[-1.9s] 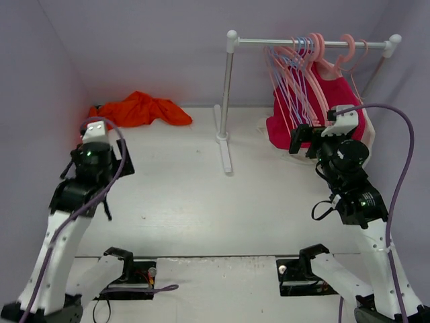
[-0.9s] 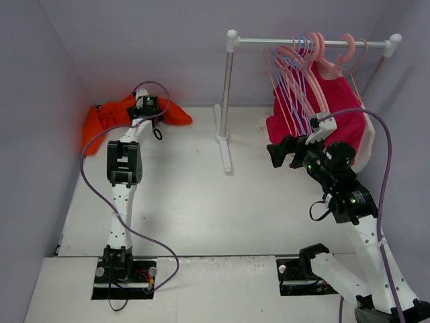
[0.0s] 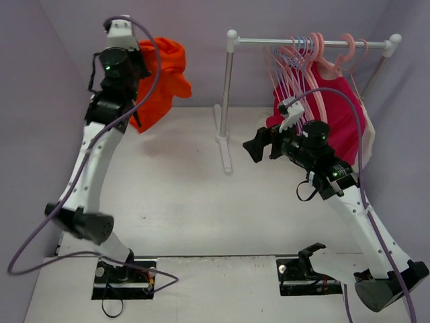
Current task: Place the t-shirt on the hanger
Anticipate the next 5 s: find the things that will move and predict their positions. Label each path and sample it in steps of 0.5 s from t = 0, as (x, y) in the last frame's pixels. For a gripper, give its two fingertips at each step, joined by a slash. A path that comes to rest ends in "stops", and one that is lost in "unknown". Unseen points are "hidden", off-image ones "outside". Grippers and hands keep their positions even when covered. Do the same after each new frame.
orange t-shirt: (157, 81) (177, 162) (176, 189) (174, 191) (174, 191) (174, 191) (173, 192) (170, 193) (165, 192) (167, 154) (171, 140)
robot's left gripper: (137, 55)/(137, 55) (157, 155)/(157, 155) (134, 165)/(147, 162) (159, 158)/(172, 156) (175, 164)/(187, 162) (176, 166)/(186, 164) (176, 170)/(179, 170) (175, 165)/(175, 165) (169, 159)/(169, 159) (125, 70)/(125, 70) (143, 121)/(143, 121)
robot's right gripper: (244, 143)/(265, 133) (230, 161)/(250, 149) (226, 171)/(248, 163) (225, 157)/(239, 151) (225, 159)/(236, 154) (224, 156)/(235, 152) (220, 159)/(231, 153) (215, 158)/(226, 152) (219, 151)/(219, 151) (209, 67)/(209, 67) (200, 129)/(200, 129)

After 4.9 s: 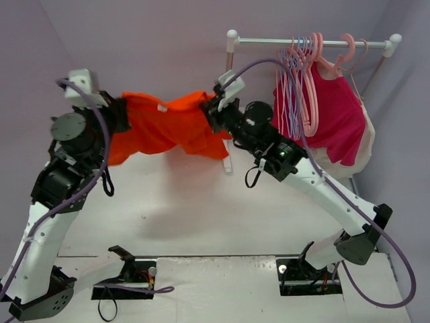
orange t-shirt: (168, 127) (180, 173) stops
robot's left gripper: (129, 98)/(129, 98) (158, 182)/(158, 182) (160, 171)/(175, 168) (145, 150)/(165, 148) (139, 170)/(159, 169) (139, 171)/(159, 171) (139, 172)/(159, 173) (139, 173)/(159, 173) (139, 173)/(159, 173) (140, 173)/(160, 173) (143, 172)/(163, 173)
robot's right gripper: (200, 104)/(200, 104) (212, 172)/(212, 172) (209, 167)/(224, 160) (249, 95)/(267, 93) (278, 99)/(288, 99) (274, 109)/(282, 110) (274, 116)/(281, 117) (276, 119)/(280, 119) (278, 114)/(279, 114) (279, 110)/(279, 110) (286, 102)/(286, 102)

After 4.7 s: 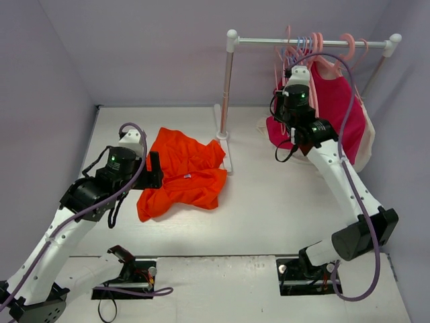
orange t-shirt: (182, 173) (182, 173) (182, 173) (182, 173) (182, 173) (179, 170) (174, 163) (172, 157) (173, 155) (172, 160) (172, 160)
thin pink wire hanger: (282, 77) (284, 82) (279, 115) (273, 134) (269, 139) (259, 141) (239, 144) (220, 150) (209, 162) (214, 164) (214, 164)
robot's left gripper: (141, 172)/(161, 174) (144, 172)/(163, 173) (148, 172)/(168, 170) (156, 185)/(171, 182) (157, 185)/(167, 183) (162, 185)/(163, 185) (155, 150)/(155, 150) (151, 121)/(151, 121) (148, 141)/(148, 141) (141, 170)/(150, 169) (138, 174)/(146, 171)
robot's right gripper: (281, 106)/(281, 106) (284, 107)/(284, 107) (280, 153)/(280, 153) (276, 165)/(276, 165) (274, 169)/(274, 169) (273, 169)/(273, 169) (258, 172)/(258, 172) (240, 177)/(240, 177) (235, 183)/(235, 183) (238, 186)/(238, 186) (238, 185)/(238, 185)

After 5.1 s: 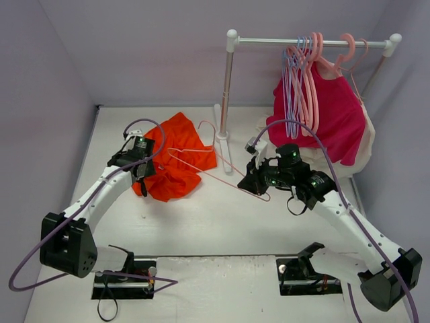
thin pink wire hanger: (214, 164) (214, 164) (214, 164) (212, 166) (212, 166) (205, 166) (196, 159) (195, 158) (194, 159) (190, 160) (189, 148)
robot's left gripper: (138, 173)/(146, 171) (140, 164)/(145, 164) (142, 167)/(145, 167) (140, 165)/(143, 165) (142, 167)/(144, 167) (143, 163)/(143, 163) (140, 145)/(140, 145) (138, 148)/(138, 148) (142, 148)/(142, 148) (142, 145)/(142, 145) (147, 134)/(147, 134)
robot's right gripper: (238, 185)/(238, 185) (238, 186)/(238, 186) (238, 186)/(238, 186) (237, 186)/(237, 186) (236, 187)/(236, 187) (232, 188)/(232, 188) (221, 177)/(221, 177) (221, 178)/(221, 178) (220, 180)/(220, 180) (216, 180)/(216, 180) (214, 181)/(214, 181)

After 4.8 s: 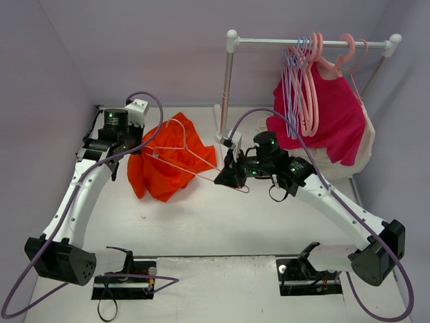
orange t-shirt: (168, 159) (167, 148) (162, 148) (161, 148) (167, 136) (174, 136) (173, 142) (167, 147) (164, 154) (163, 161) (163, 166)
thin pink wire hanger: (188, 160) (190, 134) (184, 132) (182, 125) (183, 108) (182, 110) (179, 115) (176, 111) (176, 118) (176, 129) (175, 137)
robot's left gripper: (141, 142)/(141, 142) (147, 116)/(147, 116) (144, 96)/(144, 96) (158, 113)/(158, 113) (175, 83)/(175, 83) (184, 93)/(184, 93) (183, 86)/(187, 89) (169, 79)/(182, 89) (152, 93)/(167, 107) (157, 110)/(167, 126) (162, 123)/(169, 138)
robot's right gripper: (215, 181)/(215, 181) (213, 163)/(213, 163) (211, 144)/(211, 144) (209, 159)/(209, 159) (214, 114)/(214, 114) (210, 141)/(210, 141) (209, 132)/(209, 132) (207, 129)/(207, 129) (205, 134)/(205, 134) (206, 151)/(206, 151) (205, 154)/(205, 154)

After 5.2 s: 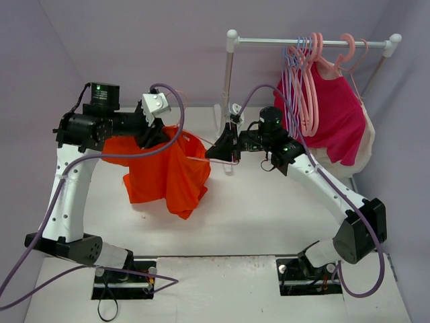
orange t-shirt: (163, 167) (160, 173) (158, 180) (158, 182) (159, 183) (159, 183) (159, 182) (155, 180) (156, 172) (157, 172) (169, 137)
thin pink wire hanger: (175, 139) (169, 148) (164, 161) (164, 163) (165, 164) (165, 162) (165, 160) (159, 157) (149, 141) (150, 141) (148, 102)
robot's left gripper: (167, 132)/(169, 138) (161, 138)/(164, 145) (151, 152)/(155, 159) (153, 148)/(157, 154) (154, 150)/(157, 156) (152, 149)/(156, 155) (153, 146)/(156, 152) (145, 143)/(149, 148) (133, 131)/(140, 135) (135, 132)/(141, 136) (133, 91)/(140, 95)
robot's right gripper: (205, 156)/(205, 156) (207, 155)/(208, 147) (212, 144)/(215, 140) (183, 170)/(190, 164) (189, 158)/(195, 156) (179, 164)/(186, 159) (181, 167)/(186, 164) (195, 159)/(195, 159) (211, 151)/(211, 151) (212, 144)/(212, 144) (202, 101)/(202, 101)

